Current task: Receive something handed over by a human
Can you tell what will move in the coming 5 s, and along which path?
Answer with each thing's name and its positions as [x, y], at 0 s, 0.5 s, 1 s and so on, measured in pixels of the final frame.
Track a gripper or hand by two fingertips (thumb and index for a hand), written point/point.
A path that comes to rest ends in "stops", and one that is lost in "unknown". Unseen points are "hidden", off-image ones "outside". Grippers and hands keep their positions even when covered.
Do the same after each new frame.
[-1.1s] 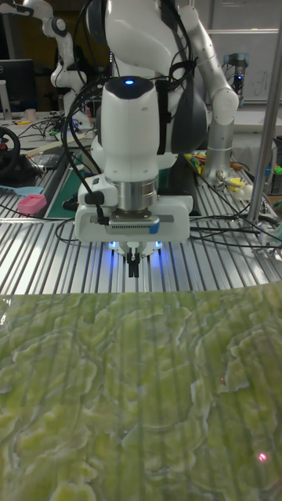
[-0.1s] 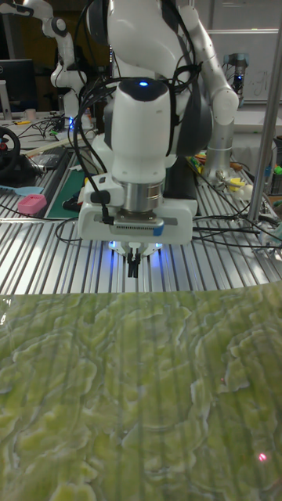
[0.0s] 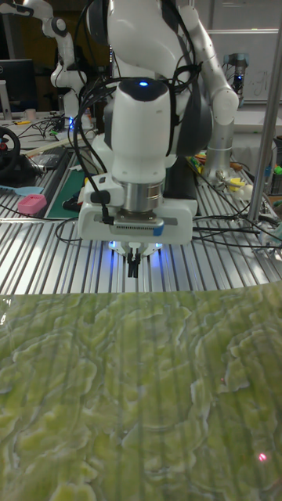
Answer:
orange toy carrot: hidden hidden hidden hidden hidden hidden hidden [254, 345] [239, 347] [215, 328] [208, 297]
robot gripper: [130, 276]/[136, 277] [127, 277]/[139, 278] [124, 277]/[142, 278] [121, 277]/[145, 278] [118, 277]/[149, 278] [115, 277]/[152, 279] [112, 278]/[155, 279] [105, 278]/[152, 280] [90, 279]/[134, 283] [68, 280]/[111, 286] [81, 275]/[121, 282]
human hand: outside outside outside outside outside outside outside outside outside [247, 314]/[251, 328] [239, 288]/[242, 302]

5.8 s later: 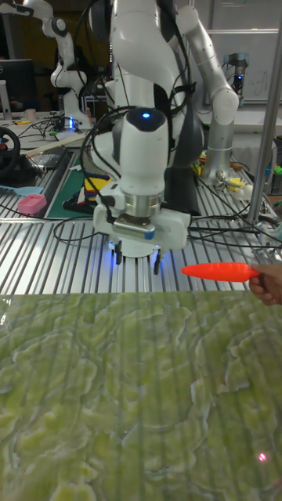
orange toy carrot: [223, 272] [219, 293] [215, 314] [209, 311] [202, 302] [195, 294] [213, 287] [220, 290] [212, 305] [204, 320] [205, 323]
robot gripper: [119, 264]/[156, 274] [141, 252]/[176, 263] [163, 240]/[197, 253] [162, 236]/[193, 249] [155, 235]/[184, 248] [149, 234]/[175, 247] [168, 230]/[193, 243] [181, 233]/[206, 247] [189, 245]/[214, 261] [198, 258]/[223, 274] [204, 268]/[229, 286]
human hand: [251, 267]/[253, 279] [249, 285]/[252, 298] [248, 303]/[251, 318] [242, 301]/[245, 315] [235, 293]/[238, 308] [227, 286]/[231, 300] [245, 279]/[248, 293] [251, 282]/[254, 296] [245, 296]/[248, 310] [238, 309]/[242, 323] [238, 312]/[243, 326]

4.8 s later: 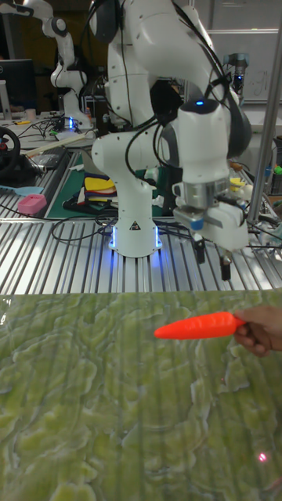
orange toy carrot: [201, 326] [212, 318] [222, 310] [229, 307] [233, 307] [238, 306] [242, 306] [247, 306] [252, 305] [243, 305] [234, 306]
robot gripper: [201, 263]/[226, 280] [209, 277]/[233, 296] [216, 291]/[240, 312] [222, 298]/[245, 319] [228, 299]/[250, 319] [233, 301]/[254, 319] [238, 302]/[258, 320] [243, 304]/[263, 320] [248, 305]/[267, 320] [239, 304]/[260, 319] [230, 303]/[252, 317]
human hand: [235, 314]/[239, 329] [244, 308]/[248, 322] [253, 301]/[256, 315] outside outside outside outside outside outside outside outside

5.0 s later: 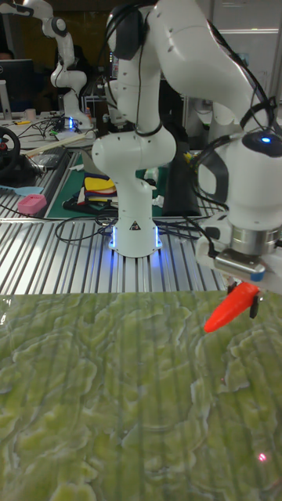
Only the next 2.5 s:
orange toy carrot: [234, 306] [216, 307] [198, 308] [180, 317] [157, 332] [134, 346]
robot gripper: [230, 303]/[252, 317] [211, 304]/[233, 318] [191, 304]/[215, 319] [173, 312]/[197, 325] [149, 325]/[175, 336] [125, 339]/[152, 346]

